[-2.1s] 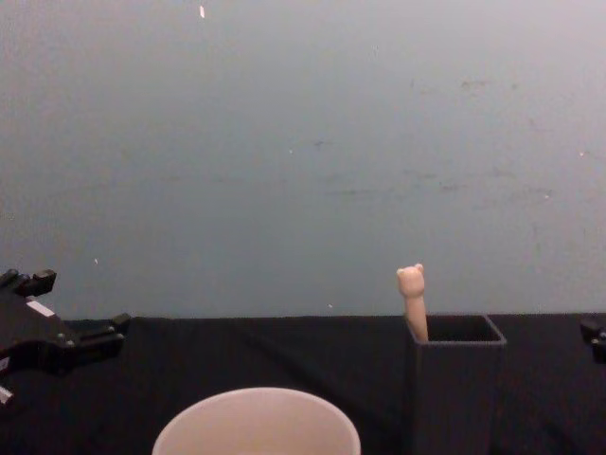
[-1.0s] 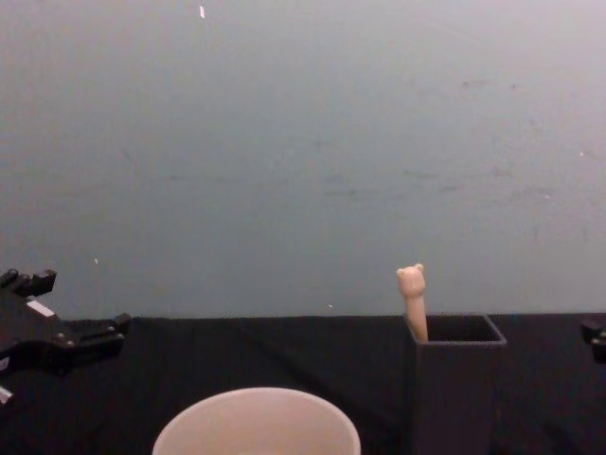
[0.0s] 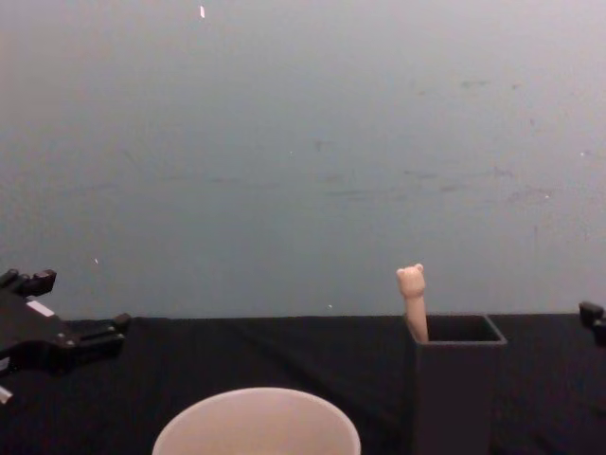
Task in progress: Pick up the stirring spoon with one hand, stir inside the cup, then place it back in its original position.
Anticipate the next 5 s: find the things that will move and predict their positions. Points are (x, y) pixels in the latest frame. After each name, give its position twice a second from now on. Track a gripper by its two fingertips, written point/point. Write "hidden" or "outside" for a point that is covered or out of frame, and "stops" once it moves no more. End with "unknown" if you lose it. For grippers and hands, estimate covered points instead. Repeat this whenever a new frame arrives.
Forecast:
robot's right gripper: (591, 312)/outside (556, 273)/outside (507, 316)/(560, 278) (471, 339)/(522, 298) (441, 332)/(491, 296) (417, 318)/(469, 282) (399, 316)/(451, 282) (394, 317)/(445, 283) (397, 313)/(440, 284) (410, 305)/(430, 291) (419, 301)/(428, 295)

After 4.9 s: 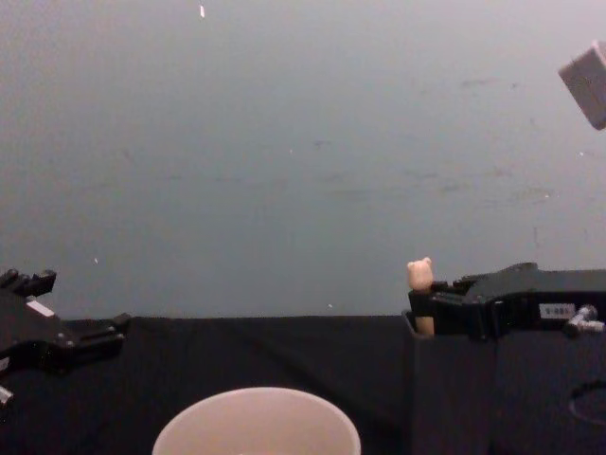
spoon with bear-shaped handle: (426, 354) (423, 335) (427, 267) (430, 200) (401, 175) (343, 194) (287, 237) (269, 293) (268, 347) (268, 384) (270, 392)
robot's right gripper: (419, 301)/(428, 295) (417, 278)/(426, 273) (426, 198)/(435, 194) (434, 130)/(443, 127) (413, 102)/(423, 99) (345, 126)/(355, 122) (286, 163)/(297, 159) (266, 222)/(277, 216) (266, 288)/(277, 280) (267, 318)/(278, 310) (270, 330)/(282, 322)

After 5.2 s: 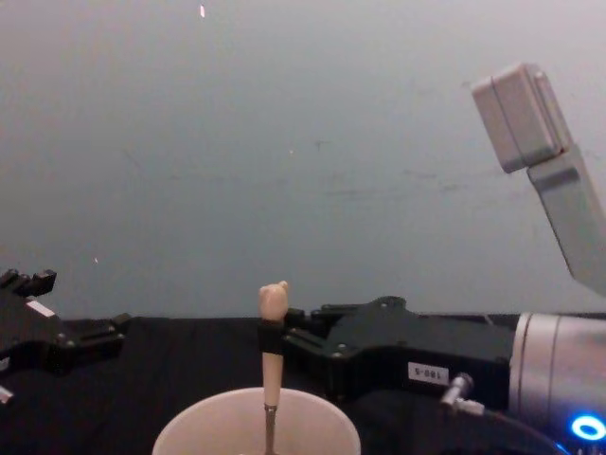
spoon with bear-shaped handle: (271, 395) (282, 395) (286, 404) (260, 422) (241, 413) (262, 397) (284, 403) (286, 416) (251, 423) (236, 406) (255, 403)
robot's right gripper: (269, 331)/(280, 323) (276, 324)/(287, 315) (294, 336)/(304, 327) (255, 355)/(267, 344) (226, 342)/(238, 331) (249, 332)/(260, 322) (291, 334)/(302, 325) (288, 353)/(299, 344) (247, 354)/(259, 344) (227, 338)/(239, 328) (245, 316)/(256, 308)

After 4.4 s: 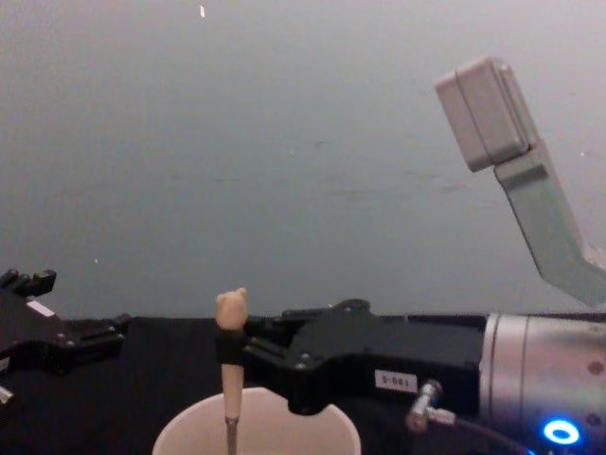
spoon with bear-shaped handle: (233, 407) (252, 403) (271, 400) (283, 395) (262, 387) (242, 379) (249, 367) (261, 339) (274, 263) (330, 183) (409, 175)
robot's right gripper: (227, 342)/(239, 332) (241, 316)/(253, 308) (273, 319)/(284, 311) (282, 333)/(293, 324) (253, 331)/(264, 322) (226, 313)/(238, 304) (247, 302)/(258, 294) (258, 290)/(269, 283) (271, 199)/(282, 193) (331, 99)/(343, 95) (424, 104)/(436, 100)

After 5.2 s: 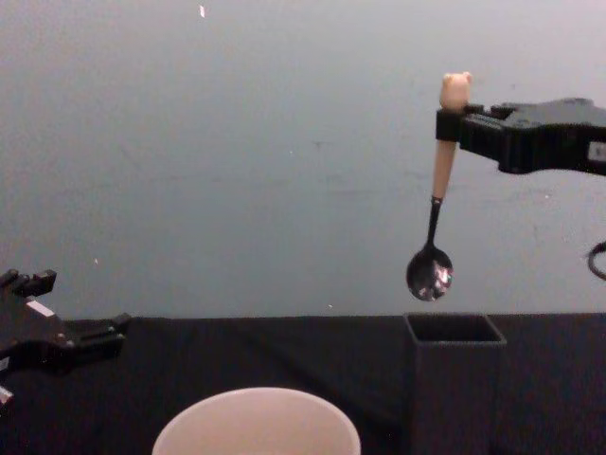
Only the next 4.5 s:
spoon with bear-shaped handle: (439, 187) (445, 234) (450, 282) (451, 321) (451, 343) (447, 358) (435, 360) (426, 360) stops
robot's right gripper: (444, 121)/(456, 116) (455, 162)/(466, 157) (452, 215)/(463, 210) (448, 261)/(459, 256) (446, 288)/(457, 282) (445, 290)/(458, 284) (426, 295)/(468, 275) (417, 301)/(479, 270) (435, 213)/(502, 190) (508, 263)/(585, 237)

